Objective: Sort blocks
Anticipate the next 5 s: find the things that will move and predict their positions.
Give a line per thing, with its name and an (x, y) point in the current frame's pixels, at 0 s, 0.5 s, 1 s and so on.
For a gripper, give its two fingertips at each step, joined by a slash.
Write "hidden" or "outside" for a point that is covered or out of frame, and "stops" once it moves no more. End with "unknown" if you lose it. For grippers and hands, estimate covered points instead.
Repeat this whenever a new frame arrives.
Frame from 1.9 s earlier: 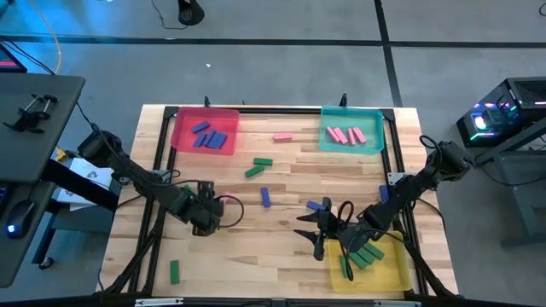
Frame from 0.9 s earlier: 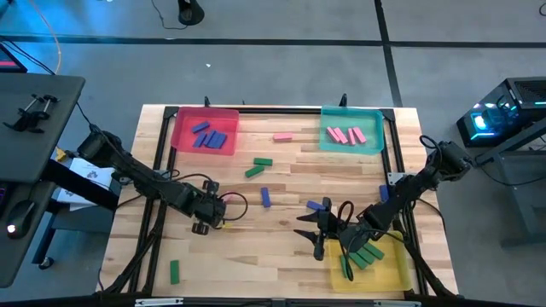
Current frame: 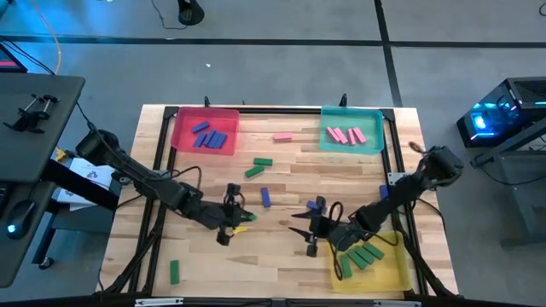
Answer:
green block: (248, 217) (265, 219) (274, 223) (300, 240) (349, 268) hidden hidden (393, 267) (389, 268) (383, 268) (376, 269)
yellow tray: (369, 262) (369, 262) (369, 262) (369, 262) (369, 262) (369, 262) (369, 262) (369, 262) (366, 262) (361, 263) (357, 263)
robot's left gripper: (253, 215)/(252, 216) (270, 219)/(270, 221) (272, 223)/(272, 225) (269, 215)/(269, 224) (268, 215)/(267, 224) (268, 216)/(267, 224) (267, 215)/(266, 224) (266, 215)/(266, 224) (260, 199)/(261, 207) (255, 198)/(256, 206) (252, 199)/(253, 207)
robot's right gripper: (289, 226)/(291, 216) (266, 229)/(268, 218) (261, 229)/(264, 219) (291, 231)/(292, 229) (355, 276)/(356, 274) (381, 274)/(384, 271) (385, 263)/(391, 259) (361, 253)/(368, 246) (328, 252)/(332, 243) (284, 222)/(287, 211) (312, 233)/(316, 224)

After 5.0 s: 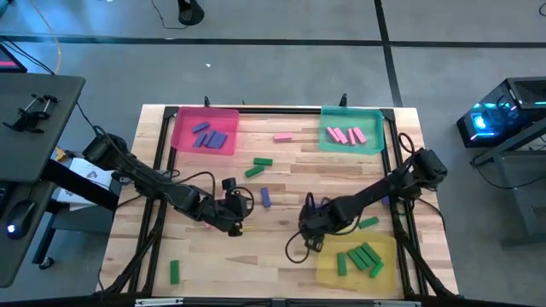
green block: (376, 269) (385, 275) stops
yellow tray: (357, 263) (365, 266) stops
blue block: (265, 197) (265, 197) (265, 197) (265, 197) (265, 197) (265, 195) (261, 200) (259, 213) (259, 215) (259, 215) (249, 200)
robot's left gripper: (252, 199)/(253, 207) (252, 199)/(253, 207) (252, 200)/(253, 207) (252, 200)/(253, 208) (236, 190)/(239, 198) (235, 191)/(237, 199) (235, 192)/(238, 200) (251, 210)/(250, 217) (258, 213)/(256, 222) (259, 209)/(259, 213) (252, 204)/(253, 205)
robot's right gripper: (312, 233)/(316, 224) (320, 244)/(322, 234) (325, 265)/(326, 253) (293, 242)/(293, 229) (263, 208)/(267, 197) (265, 202)/(272, 193) (269, 203)/(271, 199) (267, 218)/(268, 213) (266, 218)/(267, 213) (265, 217)/(266, 213) (272, 221)/(273, 214)

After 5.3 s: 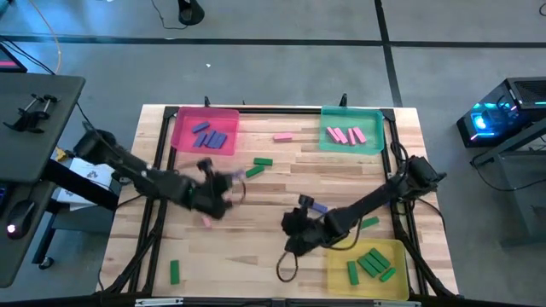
blue block: (235, 177) (223, 133) (229, 126) stops
robot's left gripper: (231, 174)/(232, 175) (214, 134)/(215, 135) (219, 132)/(222, 135) (221, 122)/(226, 128) (233, 130)/(237, 137) (241, 179)/(243, 190) (228, 200)/(231, 210) (186, 233)/(191, 239) (177, 264)/(184, 269) (170, 274)/(180, 278) (168, 274)/(176, 278)
robot's right gripper: (282, 220)/(284, 214) (283, 220)/(285, 214) (283, 220)/(285, 214) (283, 221)/(285, 214) (283, 221)/(285, 214) (283, 221)/(285, 215) (283, 221)/(285, 214) (278, 220)/(280, 214) (274, 214)/(275, 207) (270, 216)/(270, 210) (269, 218)/(270, 211)

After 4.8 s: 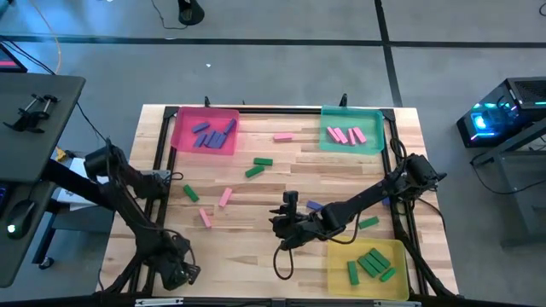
green block: hidden hidden hidden hidden hidden hidden (195, 225) (231, 215) (247, 215) stops
robot's left gripper: (169, 273)/(177, 278) (178, 263)/(186, 267) (193, 243)/(200, 249) (186, 234)/(197, 242) (191, 222)/(204, 228) (193, 223)/(197, 226) (191, 226)/(194, 229) (234, 211)/(235, 215) (250, 212)/(250, 217) (252, 214)/(252, 219) (252, 216)/(253, 221)
robot's right gripper: (270, 217)/(270, 211) (269, 218)/(269, 211) (269, 218)/(269, 211) (269, 220)/(269, 214) (269, 220)/(269, 214) (271, 222)/(272, 215) (281, 228)/(280, 221) (267, 225)/(266, 218) (259, 215)/(262, 200) (256, 224)/(257, 208) (253, 221)/(254, 205)

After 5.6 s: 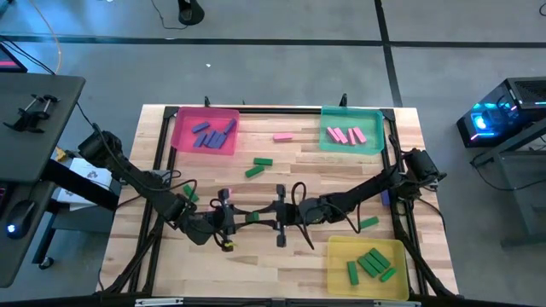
green block: (250, 217) (271, 210) (292, 203) (289, 201) (289, 201) hidden (287, 198) (300, 212) (322, 235) (344, 259) hidden
robot's right gripper: (253, 217)/(253, 212) (279, 226)/(279, 223) (336, 256)/(336, 255) (314, 224)/(314, 223) (286, 214)/(282, 201) (290, 208)/(285, 196) (291, 204)/(289, 197) (282, 203)/(282, 200) (315, 238)/(315, 233) (347, 266)/(348, 261) (345, 263)/(345, 258)

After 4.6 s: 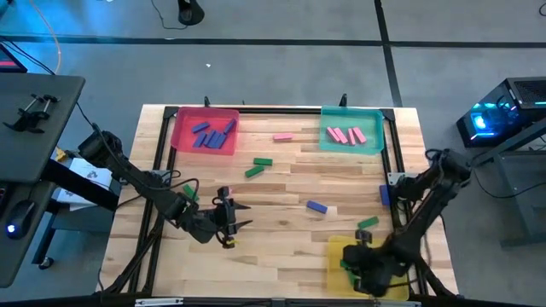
robot's right gripper: (346, 266)/(347, 261) (344, 261)/(345, 256) (349, 255)/(351, 247) (345, 214)/(348, 205) (364, 206)/(367, 192) (371, 224)/(369, 211) (369, 224)/(366, 211) (360, 221)/(361, 208) (352, 212)/(353, 198) (352, 212)/(353, 206) (330, 217)/(330, 213)

